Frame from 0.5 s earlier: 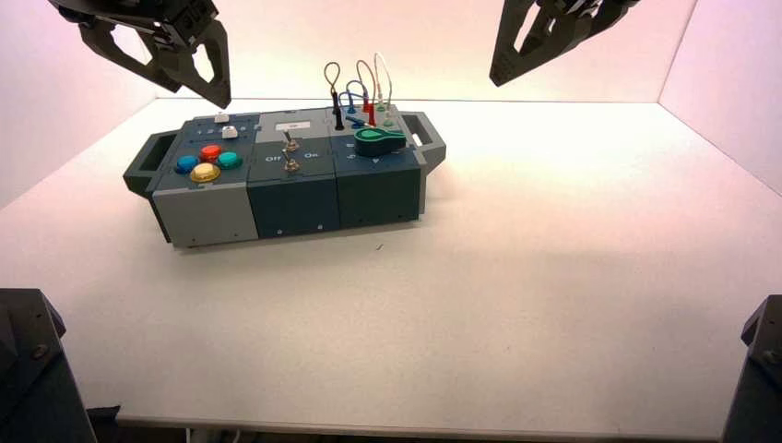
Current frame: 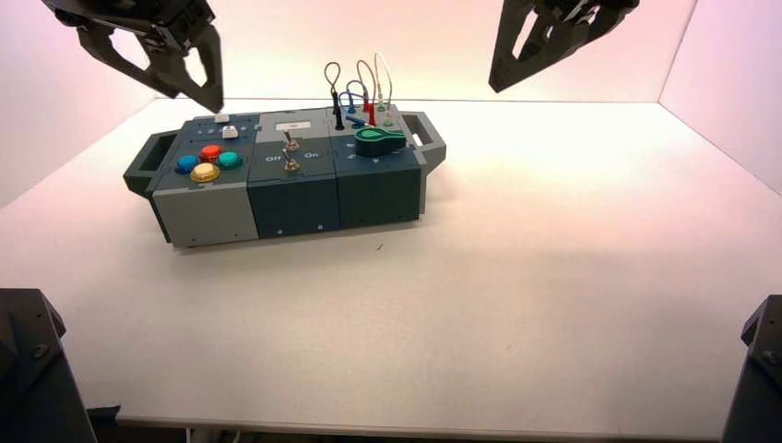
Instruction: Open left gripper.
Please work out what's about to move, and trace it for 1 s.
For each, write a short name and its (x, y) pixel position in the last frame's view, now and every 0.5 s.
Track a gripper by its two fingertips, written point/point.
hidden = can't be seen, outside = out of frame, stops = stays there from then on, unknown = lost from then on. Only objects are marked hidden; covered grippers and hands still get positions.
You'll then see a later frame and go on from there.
left gripper: (172, 98)/(217, 114) (185, 105)/(201, 109) (181, 92)/(215, 103)

